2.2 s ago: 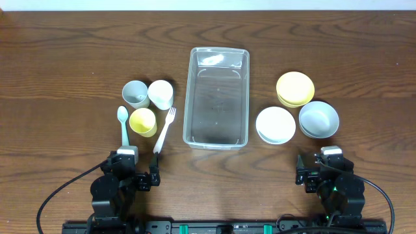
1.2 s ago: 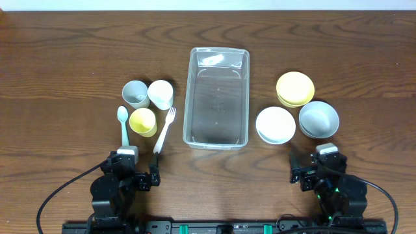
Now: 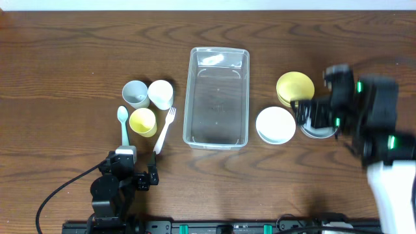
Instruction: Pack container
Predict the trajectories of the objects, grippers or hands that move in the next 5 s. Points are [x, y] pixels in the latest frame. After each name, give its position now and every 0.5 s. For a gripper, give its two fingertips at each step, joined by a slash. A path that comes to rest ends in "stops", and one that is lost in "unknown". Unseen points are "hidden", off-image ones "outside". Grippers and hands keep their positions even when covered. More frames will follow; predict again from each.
grey bowl: [318, 120] [318, 120] [318, 120] [319, 119] [320, 118] [273, 91] [225, 64] [209, 73] [211, 76] stops
robot's right gripper: [293, 103]/[327, 100] [311, 75]/[343, 83] [327, 108]/[350, 120] [326, 124]/[341, 135] [336, 130]/[336, 130] [312, 86]/[312, 86] [241, 59]/[241, 59] [226, 75]/[226, 75] [224, 65]/[238, 66] [328, 43]/[344, 52] [308, 89]/[322, 96]

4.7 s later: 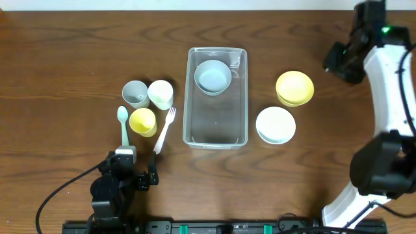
yellow bowl: [294, 88] [294, 88] [298, 81] [239, 46] [227, 59] [214, 73] [214, 73] [214, 73] [214, 72] [214, 73] [214, 76]
robot's right gripper: [324, 70]/[339, 79] [305, 94]/[317, 100] [314, 84]/[314, 84] [252, 52]/[252, 52] [233, 69]/[233, 69] [231, 56]/[248, 56] [253, 47]/[261, 48] [228, 64]/[236, 63] [231, 66]/[231, 66] [232, 70]/[232, 70] [223, 54]/[235, 53]

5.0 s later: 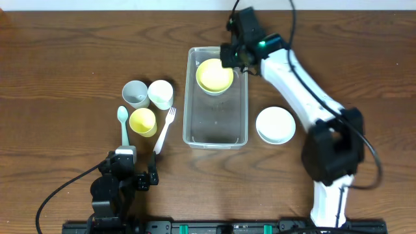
white bowl: [276, 125] [276, 125] [275, 124] [271, 104] [255, 50] [219, 61] [213, 70] [215, 74] stops
robot's left gripper: [122, 149]/[155, 153] [122, 149]/[155, 152] [122, 149]/[155, 153] [122, 149]/[155, 153] [122, 149]/[155, 153] [122, 149]/[155, 153] [122, 149]/[155, 153] [122, 149]/[155, 153] [122, 149]/[155, 153] [121, 146]/[154, 150] [114, 141]/[148, 141]
robot's right gripper: [223, 54]/[235, 53] [302, 84]/[320, 89] [290, 126]/[302, 129] [292, 115]/[292, 115] [261, 54]/[261, 54] [226, 71]/[226, 71] [229, 75]/[229, 75] [226, 67]/[236, 68] [300, 37]/[328, 51] [371, 65]/[398, 92] [371, 66]/[398, 93]

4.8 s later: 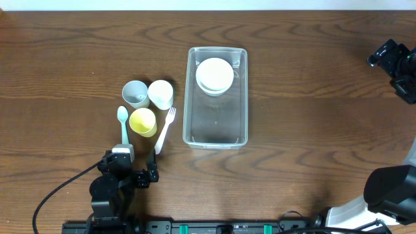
yellow cup: [143, 122] [143, 122] [143, 122] [143, 122] [143, 125] [148, 97] [198, 87] [219, 100] [226, 103] stops
robot's left gripper: [122, 148]/[154, 149] [107, 121]/[143, 120] [113, 124]/[144, 117] [117, 123]/[141, 117] [132, 125]/[133, 125] [130, 95]/[130, 95] [196, 81]/[197, 81] [212, 99]/[213, 99] [206, 98]/[219, 104] [140, 79]/[167, 85] [112, 94]/[134, 91]

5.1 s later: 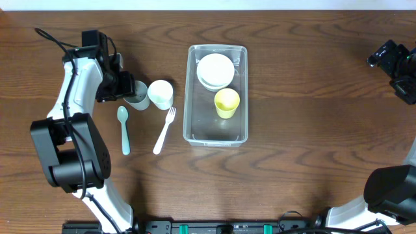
grey cup: [136, 95] [132, 79] [157, 75] [211, 93] [226, 99] stops
white cup: [161, 94] [161, 94] [161, 94] hidden [161, 94] [161, 94] [162, 94] [159, 95] [162, 73] [212, 83] [225, 99]
robot's left gripper: [116, 95]/[135, 92] [124, 94]/[125, 94] [147, 71]/[148, 71] [211, 86]/[211, 86] [219, 90]/[219, 90] [194, 69]/[214, 82] [127, 84]/[150, 85] [145, 96]/[150, 95] [147, 78]/[148, 78] [215, 73]/[216, 73] [212, 88]/[219, 93]

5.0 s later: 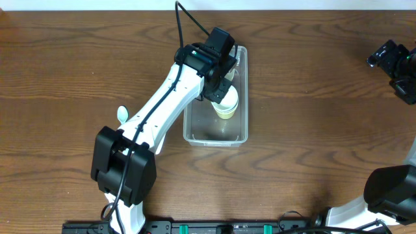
light blue spoon: [124, 129] [124, 129] [124, 129] [124, 129] [128, 117] [132, 105] [160, 112] [194, 125] [215, 133] stops
robot's left gripper: [212, 88]/[219, 93] [164, 56]/[199, 73] [110, 107]/[143, 105] [111, 129]/[135, 125] [125, 129]/[129, 129] [129, 113]/[130, 113] [201, 104]/[202, 106] [213, 119]/[213, 122] [202, 93]/[211, 128] [137, 102]/[167, 114] [141, 121]/[169, 126]

